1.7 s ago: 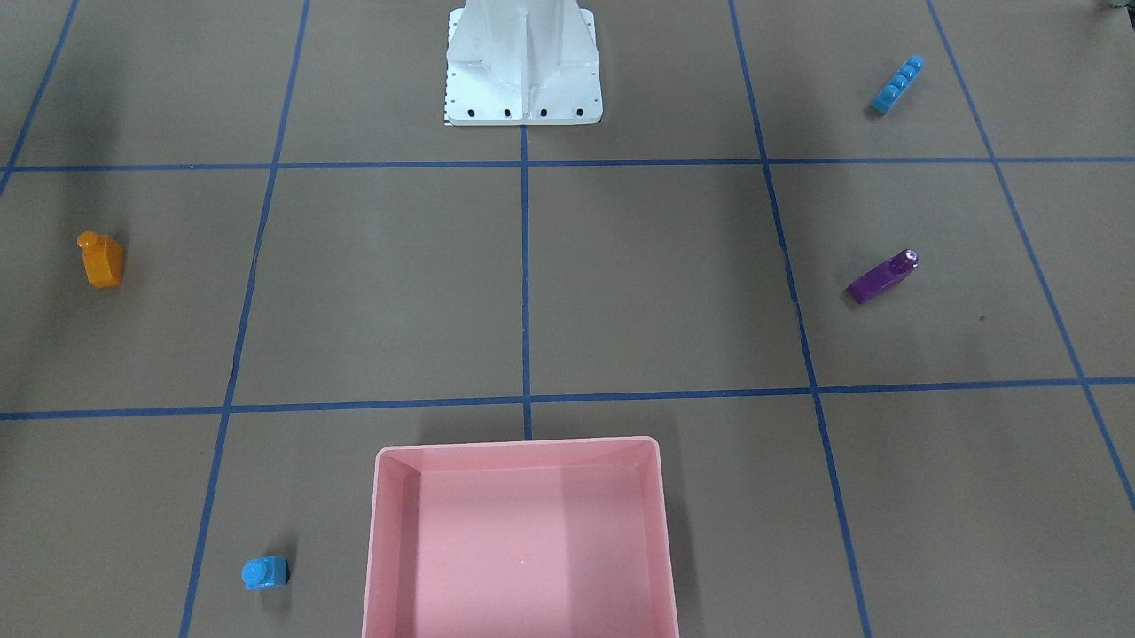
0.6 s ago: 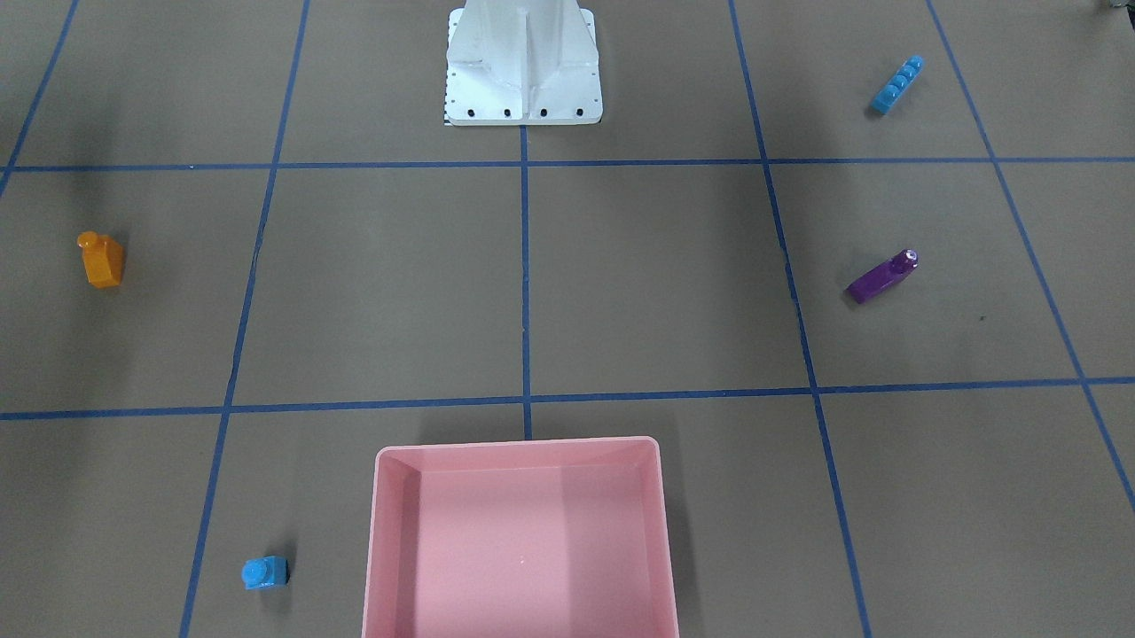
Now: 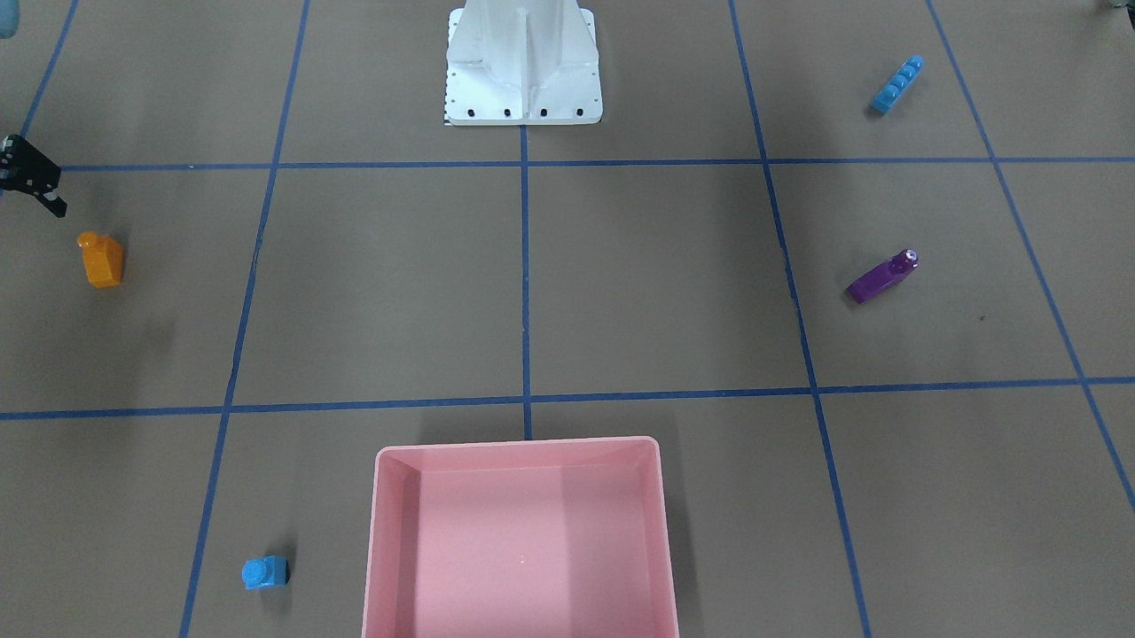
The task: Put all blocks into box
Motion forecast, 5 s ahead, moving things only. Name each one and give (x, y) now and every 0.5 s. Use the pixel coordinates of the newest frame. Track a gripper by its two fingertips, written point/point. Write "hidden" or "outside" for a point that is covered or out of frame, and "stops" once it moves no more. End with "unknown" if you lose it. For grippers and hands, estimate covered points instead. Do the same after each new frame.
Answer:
orange block: (101, 260) (101, 260) (101, 260) (102, 260) (107, 262) (115, 267) (172, 304) (270, 372) (342, 455) (415, 538) (437, 552)
robot's right gripper: (62, 215)/outside (104, 244)/(36, 254) (114, 246)/(50, 256) (118, 249)/(70, 257) (117, 250)/(90, 255) (117, 248)/(93, 252) (165, 283)/(138, 286) (290, 359)/(258, 362) (406, 469)/(372, 470) (439, 533)/(408, 535) (451, 533)/(423, 535)

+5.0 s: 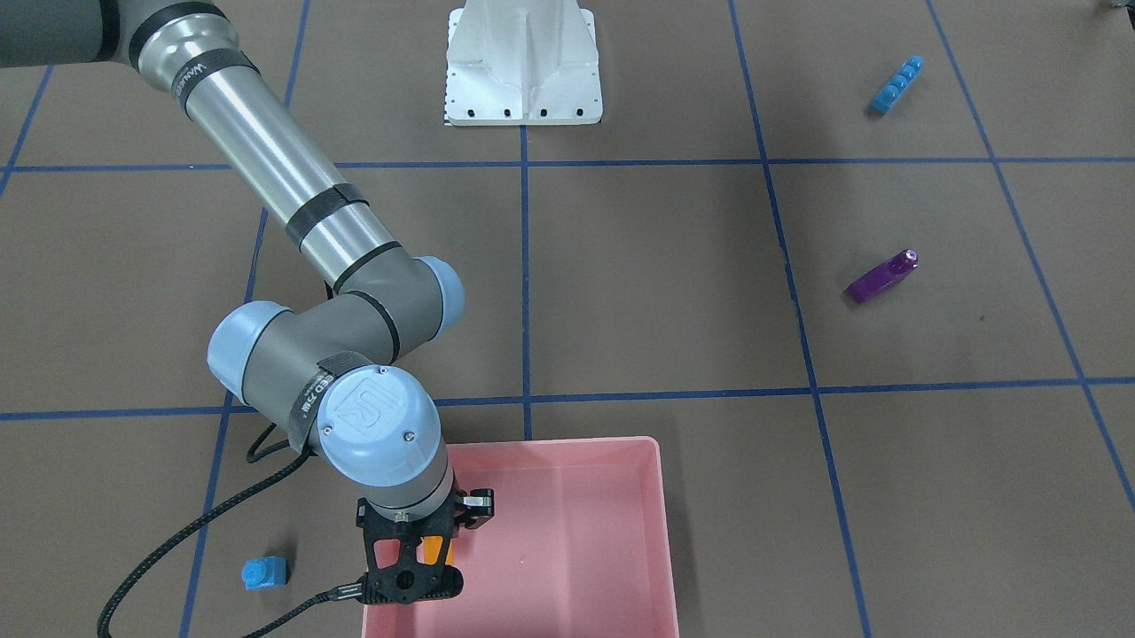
robot's left gripper: outside outside outside outside outside/(1096, 196) (1030, 250)/(969, 214) (943, 261)/(893, 222) (931, 271)/(886, 230) (920, 285)/(878, 244) (903, 283)/(881, 261) (889, 267)/(872, 252)
robot's right gripper: (451, 533)/(423, 535) (453, 531)/(423, 534) (478, 532)/(403, 539) (478, 528)/(388, 530) (405, 449)/(305, 448) (252, 302)/(160, 307) (161, 202)/(72, 206) (142, 186)/(56, 190) (148, 184)/(64, 188) stops

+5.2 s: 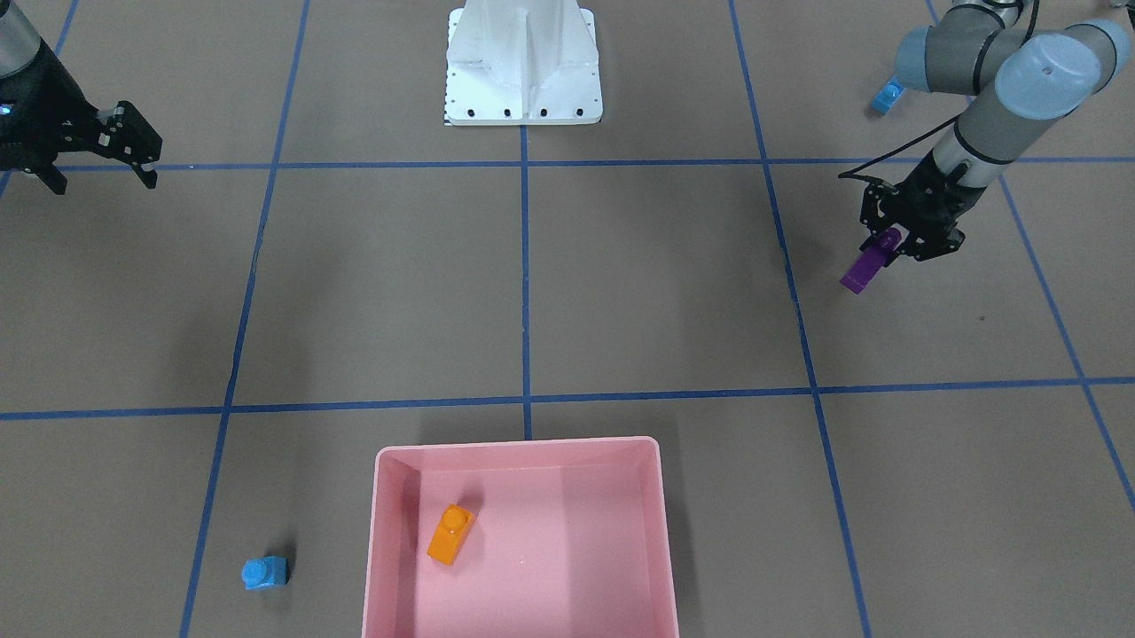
purple block: (871, 260) (805, 304) (738, 348) (683, 426) (631, 520) (627, 529) stops
robot's left gripper: (885, 263)/(866, 249) (846, 275)/(823, 267) (761, 324)/(735, 319) (671, 410)/(642, 410) (644, 495)/(614, 498) (638, 521)/(608, 523) (636, 508)/(562, 507) (682, 448)/(599, 441) (859, 366)/(783, 345) (1002, 279)/(930, 250) (1012, 258)/(941, 229)
robot's right gripper: (153, 186)/(69, 191) (162, 199)/(78, 205) (165, 201)/(80, 208) (170, 210)/(85, 216) (172, 219)/(87, 225) (172, 221)/(87, 227) (177, 230)/(93, 237) (206, 308)/(118, 315) (225, 430)/(138, 440) (252, 520)/(168, 533) (289, 562)/(208, 574)

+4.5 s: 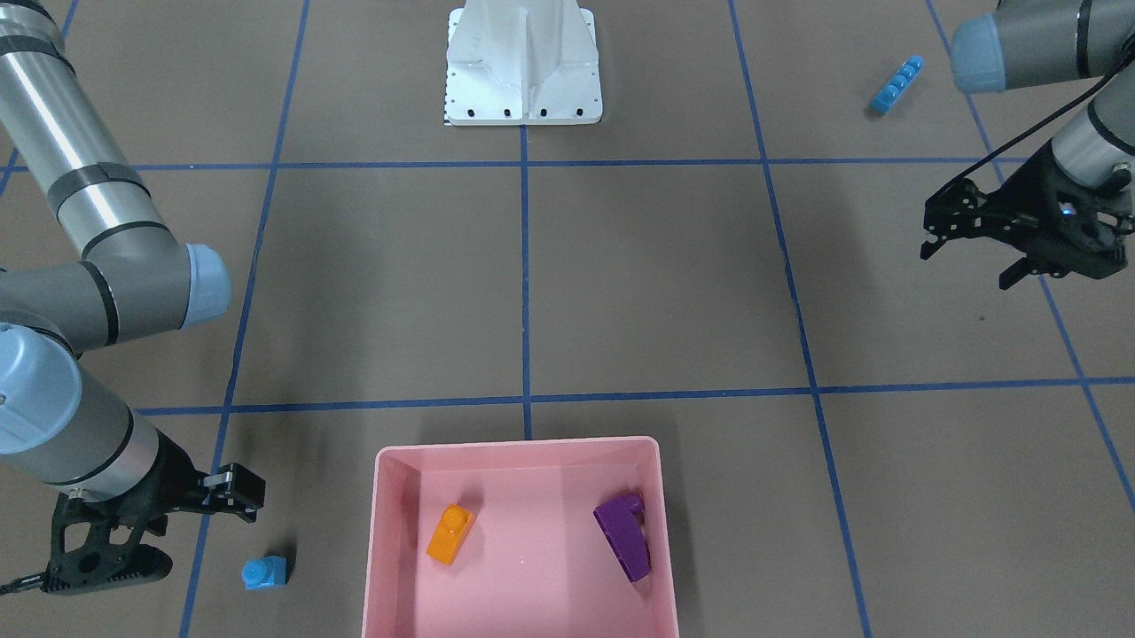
small blue block: (264, 572) (264, 572) (264, 572) (264, 574) (284, 595) (319, 611) (455, 551) (548, 515) (567, 517) (585, 519) (585, 519)
robot's left gripper: (999, 282)/(926, 254) (1012, 258)/(941, 229) (1010, 258)/(939, 229) (1010, 258)/(939, 229) (1008, 257)/(937, 230) (1008, 257)/(937, 230) (1008, 257)/(937, 230) (1008, 258)/(937, 231) (1008, 255)/(938, 228) (1026, 211)/(956, 186) (1022, 183)/(957, 156)
robot's right gripper: (250, 516)/(166, 529) (286, 561)/(206, 573) (300, 567)/(227, 578) (289, 575)/(251, 581) (265, 608)/(234, 612) (344, 618)/(310, 616) (503, 567)/(471, 561) (554, 534)/(501, 525) (570, 529)/(488, 517) (535, 448)/(444, 436) (378, 320)/(286, 315)

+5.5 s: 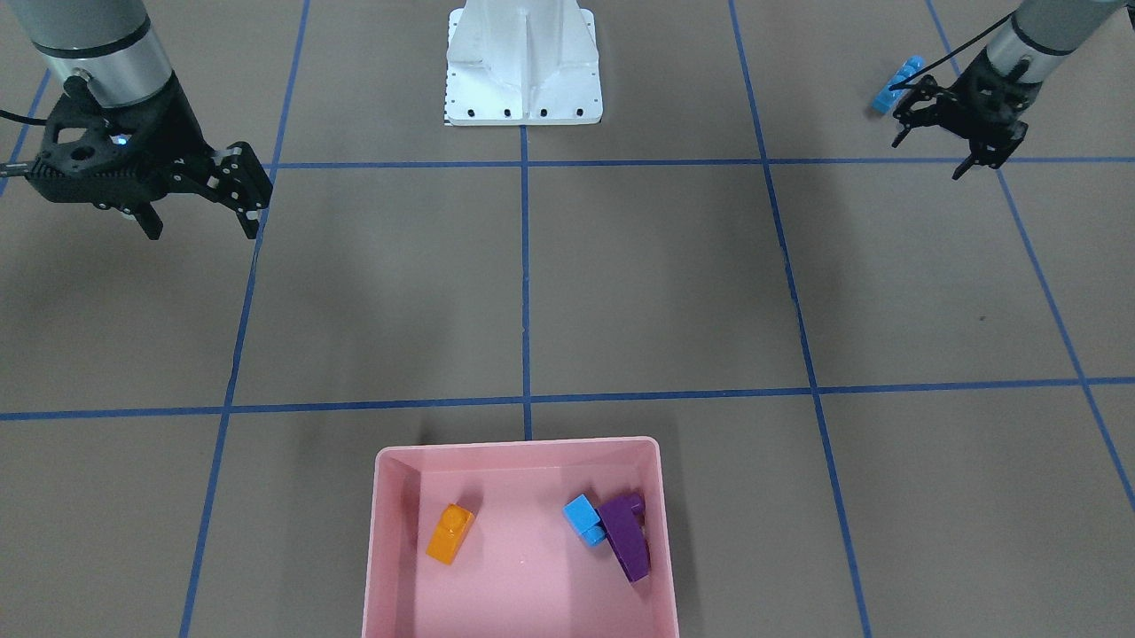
long blue block: (897, 85) (897, 85) (897, 85) (897, 85) (897, 85) (897, 85) (897, 85) (879, 92) (859, 99) (836, 109) (767, 144)
robot's left gripper: (952, 173)/(897, 144) (924, 124)/(878, 93) (933, 109)/(890, 78) (916, 99)/(875, 70) (904, 103)/(865, 74) (901, 100)/(873, 79) (901, 99)/(877, 82) (898, 97)/(881, 85) (883, 95)/(868, 85) (840, 118)/(822, 109) (764, 140)/(744, 132)
robot's right gripper: (252, 235)/(163, 235) (186, 194)/(101, 197) (141, 176)/(63, 182) (133, 173)/(57, 180) stops

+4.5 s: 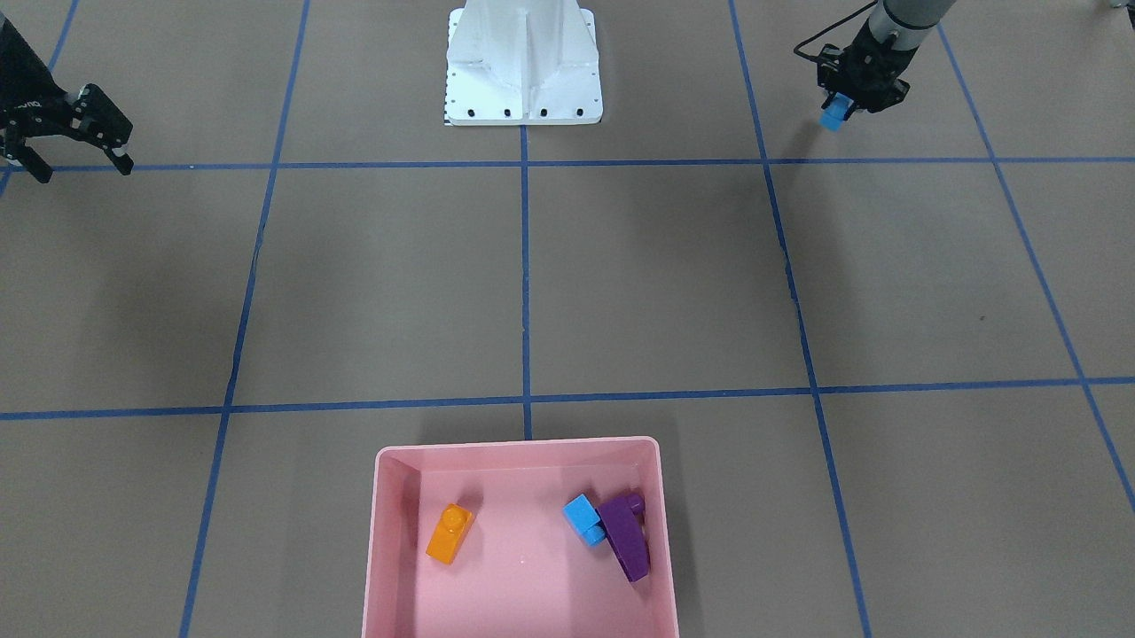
long blue block: (841, 106) (772, 141) (703, 176) (637, 224) (594, 364) (561, 460) (544, 485) (528, 510) (500, 530) stops
robot's left gripper: (845, 116)/(827, 107) (769, 139)/(750, 131) (705, 162)/(683, 153) (657, 237)/(630, 232) (598, 363)/(566, 365) (579, 472)/(545, 483) (585, 523)/(554, 535) (555, 521)/(527, 532) (565, 502)/(491, 530) (530, 460)/(447, 480) (607, 360)/(525, 359)
robot's right gripper: (128, 173)/(53, 180) (127, 174)/(52, 181) (125, 177)/(50, 183) (125, 177)/(49, 183) (125, 177)/(49, 183) (125, 177)/(50, 183) (125, 177)/(50, 183) (125, 179)/(49, 184) (125, 179)/(49, 185) (113, 178)/(36, 185) (43, 162)/outside

